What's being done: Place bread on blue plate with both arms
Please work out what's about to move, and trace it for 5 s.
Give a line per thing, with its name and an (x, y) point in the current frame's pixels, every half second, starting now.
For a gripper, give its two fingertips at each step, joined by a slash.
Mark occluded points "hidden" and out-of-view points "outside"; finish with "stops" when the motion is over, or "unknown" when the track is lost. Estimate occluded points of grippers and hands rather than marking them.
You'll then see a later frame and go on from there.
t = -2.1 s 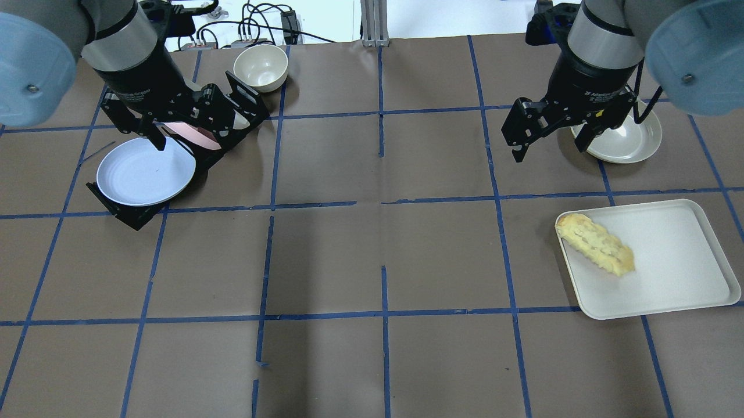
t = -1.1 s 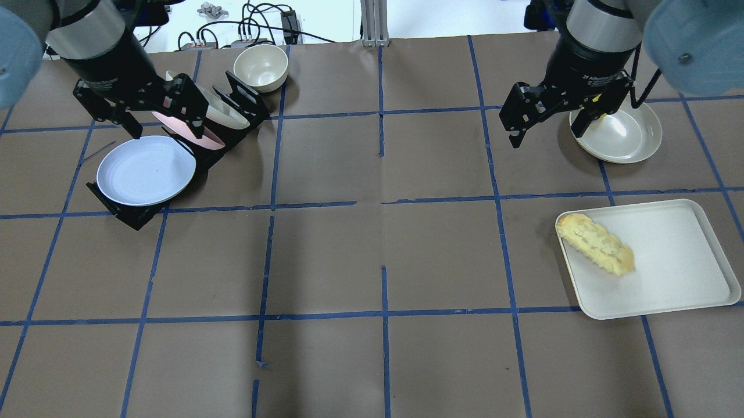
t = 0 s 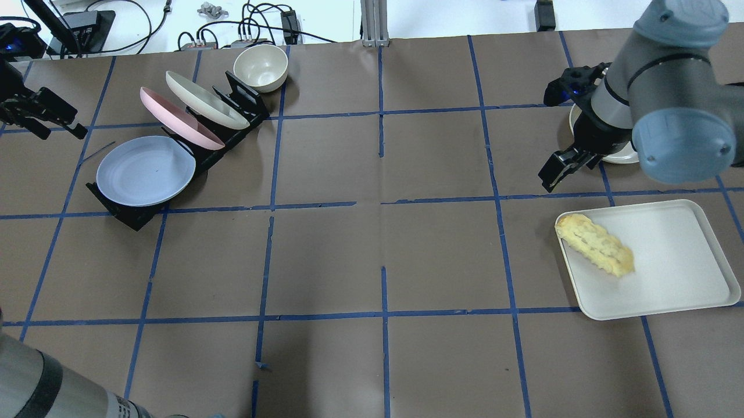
blue plate: (145, 171) (145, 171) (145, 171) (136, 171) (135, 172) (178, 179) (222, 186) (276, 187) (349, 178) (367, 180) (385, 181)
long yellow bread: (596, 244) (596, 244) (596, 244) (596, 244) (597, 243) (604, 233) (611, 224) (612, 206) (606, 175) (581, 166) (554, 170)
robot's left gripper: (60, 138)/(90, 137) (92, 158)/(116, 155) (107, 170)/(126, 166) (111, 166)/(113, 166) (85, 165)/(87, 165) (78, 177)/(80, 177) (145, 186)/(148, 186) (235, 177)/(239, 177) (304, 171)/(307, 171) (327, 173)/(330, 173) (343, 174)/(347, 174)
robot's right gripper: (562, 199)/(596, 176) (572, 226)/(604, 202) (570, 237)/(602, 213) (575, 238)/(607, 215) (572, 245)/(604, 223) (573, 245)/(599, 228) (587, 232)/(593, 229) (603, 198)/(609, 195) (589, 167)/(594, 165) (564, 154)/(569, 153) (537, 157)/(543, 156)

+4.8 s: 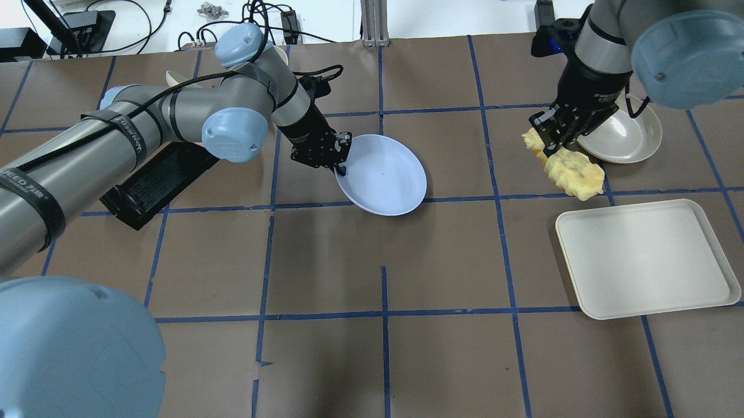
long yellow bread: (566, 166) (533, 172) (504, 170) (464, 163) (430, 165) (404, 170) (397, 176) stops
robot's left gripper: (340, 172)/(343, 172) (332, 171)/(344, 168) (263, 149)/(305, 140) (210, 140)/(261, 138) (184, 138)/(240, 138) stops
robot's right gripper: (549, 155)/(555, 153) (523, 161)/(529, 159) (509, 161)/(515, 159) (451, 149)/(457, 147) (398, 153)/(409, 150) (386, 160)/(398, 155) (373, 163)/(407, 152) (380, 152)/(419, 140) (417, 139)/(462, 129) (468, 136)/(520, 128) (474, 140)/(528, 132)

